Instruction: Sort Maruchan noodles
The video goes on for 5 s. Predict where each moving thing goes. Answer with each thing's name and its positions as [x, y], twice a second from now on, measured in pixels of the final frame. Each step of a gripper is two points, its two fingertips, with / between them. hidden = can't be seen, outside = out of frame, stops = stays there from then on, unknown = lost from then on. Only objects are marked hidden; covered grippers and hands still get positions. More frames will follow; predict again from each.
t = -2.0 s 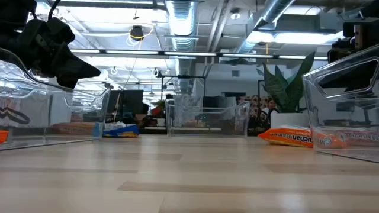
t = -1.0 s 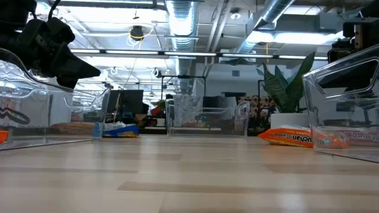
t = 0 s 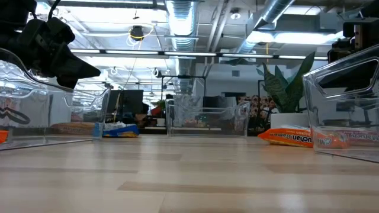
orange Maruchan ramen packet: [303, 137] [303, 137] [303, 137] [303, 137] [303, 137] [303, 137] [302, 137] [307, 123] [340, 57] [366, 5] hidden
robot's right gripper: [319, 87]/[319, 89] [318, 87]/[319, 89] [293, 17]/[292, 19] [289, 27]/[291, 36] [288, 101]/[306, 107] [273, 119]/[286, 117] [283, 139]/[289, 131] [276, 119]/[277, 119] [267, 7]/[267, 7] outside outside

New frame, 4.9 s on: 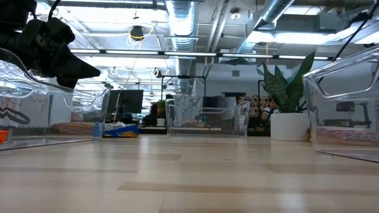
orange Maruchan ramen packet: hidden hidden hidden hidden hidden hidden hidden hidden [373, 65] [359, 106] [366, 131]
clear plastic bin: [355, 105] [364, 106] [364, 106] [364, 106] [364, 106] [364, 106] [361, 105] stops

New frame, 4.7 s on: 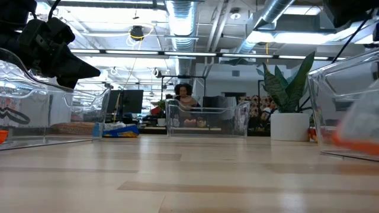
orange Maruchan ramen packet: [367, 125] [365, 135] stops
robot's left gripper: [99, 73]/[99, 73] [99, 73]/[99, 73] [100, 62]/[100, 62] outside outside outside outside outside outside outside outside
robot's right gripper: outside outside outside outside outside outside outside/[269, 4] outside/[269, 4] outside/[269, 4] outside/[266, 6] outside/[264, 8]

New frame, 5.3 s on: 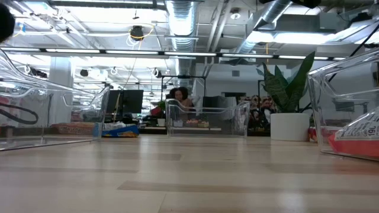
orange Maruchan ramen packet: hidden hidden [21, 8] hidden hidden hidden hidden hidden hidden hidden [362, 9]
robot's right gripper: outside/[264, 8] outside/[264, 8] outside/[263, 8] outside outside outside outside outside outside outside outside

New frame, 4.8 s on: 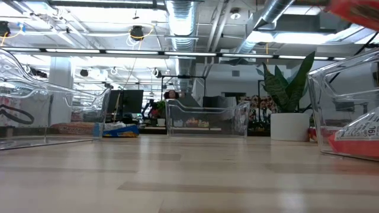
robot's left gripper: outside outside outside outside outside outside outside outside [130, 61]/[135, 59] [86, 103]/[91, 105] [87, 119]/[91, 121]
robot's right gripper: outside outside outside outside outside outside/[336, 34] outside outside outside/[219, 3] outside/[216, 14] outside/[216, 16]

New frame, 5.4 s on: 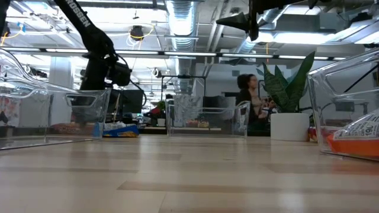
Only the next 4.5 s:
red Maruchan ramen packet: [76, 129] [81, 126] [86, 124] [89, 122] [89, 122] [89, 122] [90, 123] [92, 121] [95, 112] [94, 121]
robot's left gripper: [77, 125]/[80, 127] [78, 127]/[78, 128] [99, 97]/[99, 97] [103, 61]/[103, 61] [87, 94]/[90, 95] [83, 108]/[86, 113] [79, 120]/[82, 125] [85, 122]/[86, 124] [108, 67]/[108, 67] [104, 29]/[104, 29]

